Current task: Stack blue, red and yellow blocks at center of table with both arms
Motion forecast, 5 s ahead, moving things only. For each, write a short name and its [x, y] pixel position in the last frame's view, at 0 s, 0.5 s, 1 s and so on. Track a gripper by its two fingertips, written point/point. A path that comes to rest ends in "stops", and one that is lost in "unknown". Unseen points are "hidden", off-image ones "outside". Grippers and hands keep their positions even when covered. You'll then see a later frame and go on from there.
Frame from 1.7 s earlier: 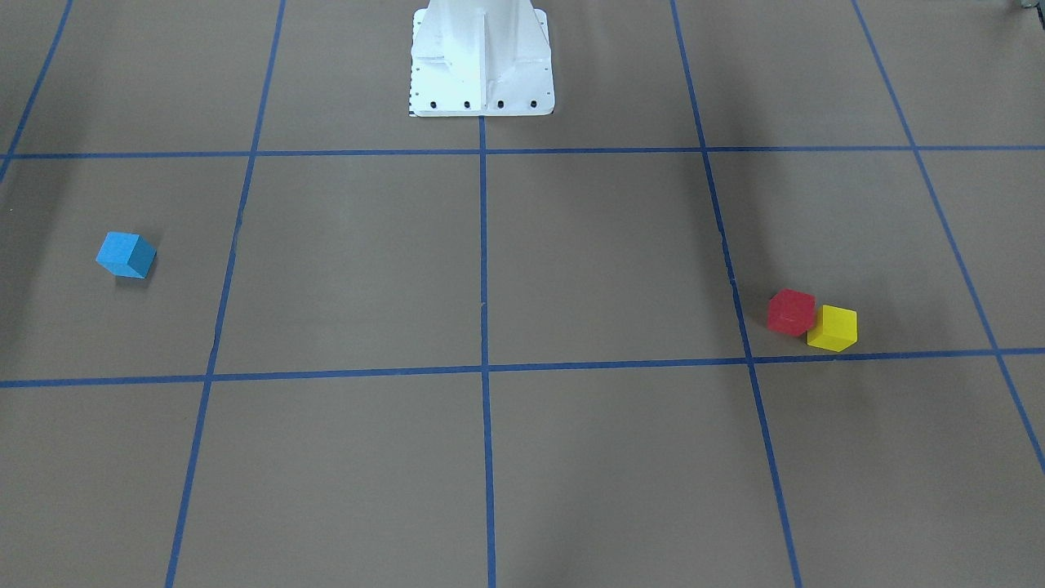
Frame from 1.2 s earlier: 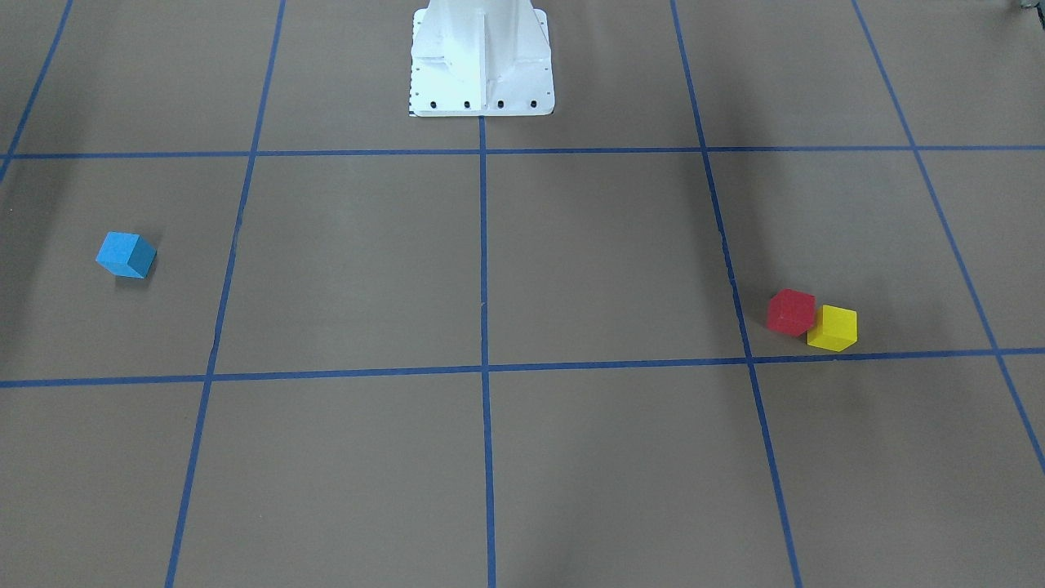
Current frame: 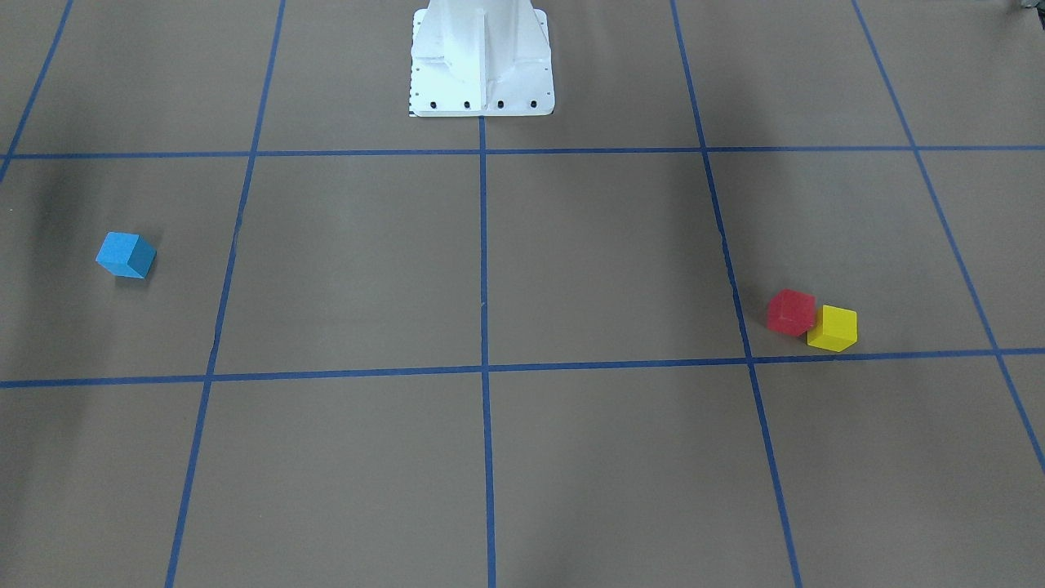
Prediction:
blue block: [126, 255] [126, 255] [126, 255] [126, 255] [126, 255] [121, 256] [115, 258] [109, 259] [205, 272] [336, 287] [459, 302]
robot's right gripper: outside [76, 252]/[17, 279] [135, 251]/[77, 273] [154, 237]/[103, 277] [143, 230]/[105, 278] [137, 233]/[100, 280] [134, 244]/[105, 280] [123, 246]/[96, 272] [185, 253]/[147, 270] [390, 272]/[350, 276] [480, 297]/[444, 296]

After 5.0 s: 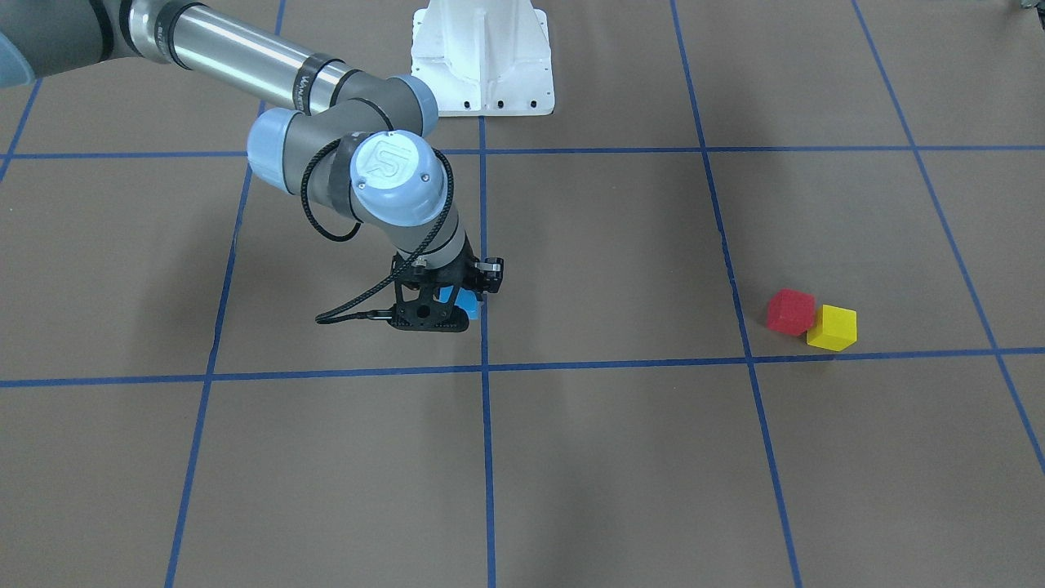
blue block: [459, 302] [469, 302] [478, 301] stops
robot's left gripper: outside outside outside outside [978, 189]/[925, 206] [872, 234]/[833, 268] [821, 265]/[790, 304] [812, 276]/[782, 316] [798, 277]/[768, 316] [797, 285]/[767, 323] [800, 285]/[770, 323]
robot's right gripper: [478, 296]/[442, 295] [498, 298]/[463, 297] [508, 296]/[462, 295] [500, 294]/[437, 294] [392, 304]/[327, 304] [347, 319]/[280, 319] [334, 325]/[266, 325] stops

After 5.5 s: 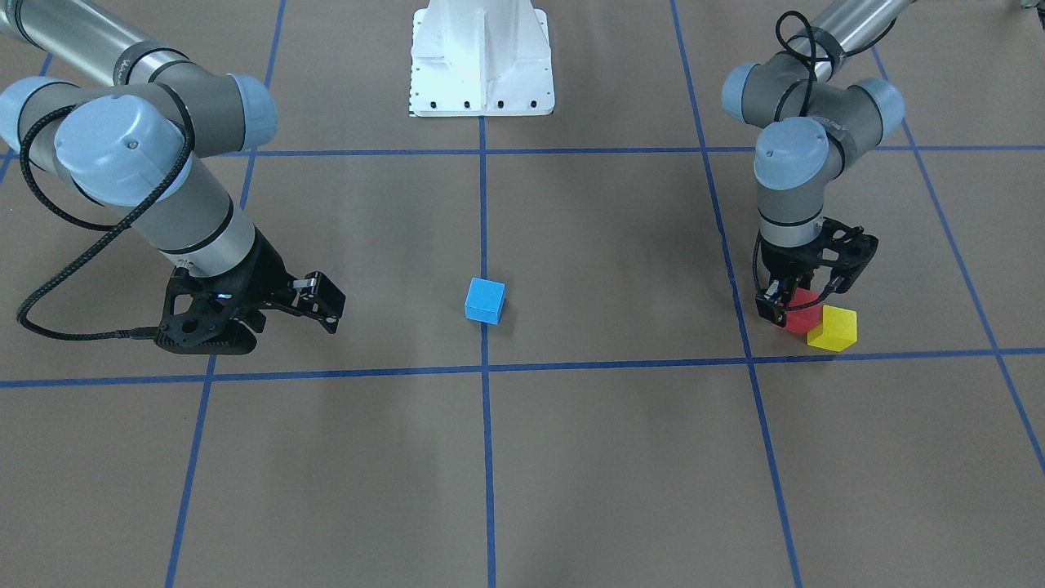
red block: [798, 312] [805, 313] [750, 281] [670, 255] [549, 248] [497, 258] [477, 274] [478, 291] stops
robot's left gripper: [804, 293]/[778, 326] [804, 299]/[785, 322] [799, 258]/[772, 278] [681, 241]/[645, 248] [555, 238]/[518, 237] [505, 261]/[470, 257] [498, 273]/[463, 266] [500, 289]/[465, 280] [502, 293]/[468, 284] [505, 291]/[472, 282] [511, 284]/[453, 272]
robot's right gripper: [333, 328]/[266, 328] [333, 327]/[266, 327] [333, 326]/[266, 327] [329, 327]/[262, 328] [325, 328]/[258, 330] [310, 331]/[242, 333] [259, 334]/[189, 339] [236, 337]/[166, 342] [233, 338]/[162, 343] stops

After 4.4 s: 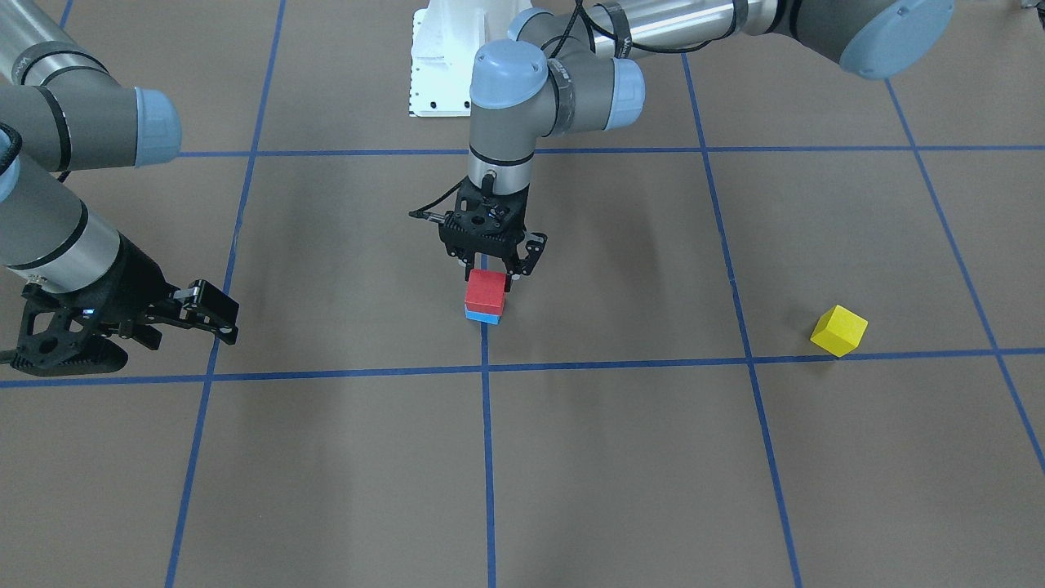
yellow block: [839, 330] [839, 330] [839, 330] [839, 330] [839, 330] [839, 330] [839, 330] [837, 331] [807, 313] [776, 295] [674, 266]
robot's left gripper: [506, 291]/[472, 282] [511, 285]/[454, 273] [575, 278]/[510, 266] [842, 288]/[768, 269] [926, 333]/[857, 307] [918, 353]/[852, 328] [887, 347]/[827, 324] [877, 344]/[818, 323] [860, 340]/[813, 322] [810, 316]/[776, 303] [721, 260]/[680, 252]

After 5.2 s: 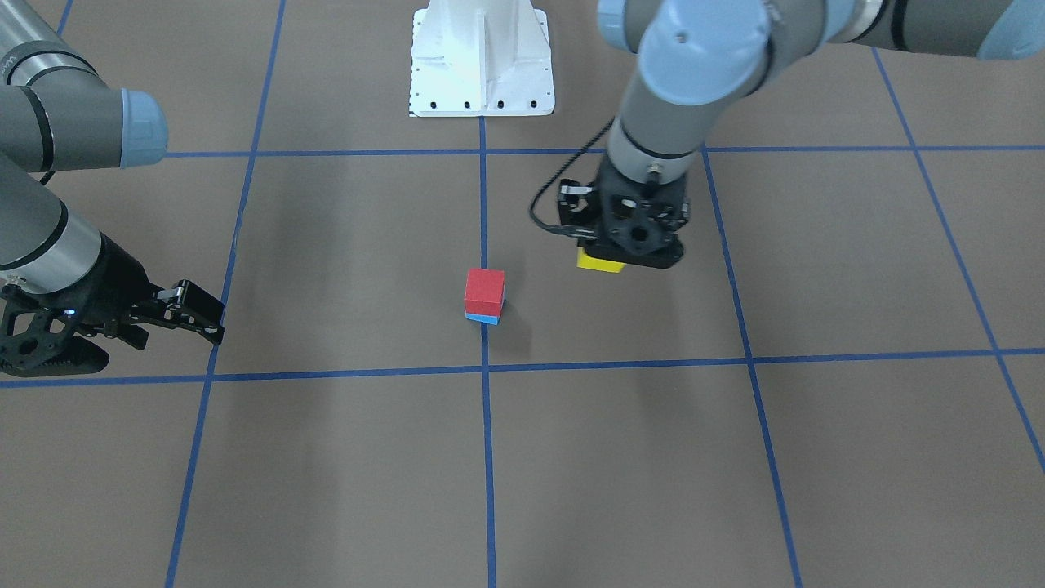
yellow block: [603, 248] [539, 265] [483, 279] stops
robot's left gripper: [632, 249]/[591, 242] [509, 272]/[468, 268] [501, 285]/[463, 281] [505, 285]/[467, 281] [520, 278]/[456, 272] [618, 282]/[552, 271] [876, 314]/[801, 298] outside outside outside outside
robot's right gripper: [219, 338]/[148, 343] [216, 338]/[146, 343] [217, 338]/[146, 343] [216, 337]/[146, 343] [211, 339]/[140, 345] [199, 342]/[127, 349] [153, 330]/[74, 343] outside outside outside outside

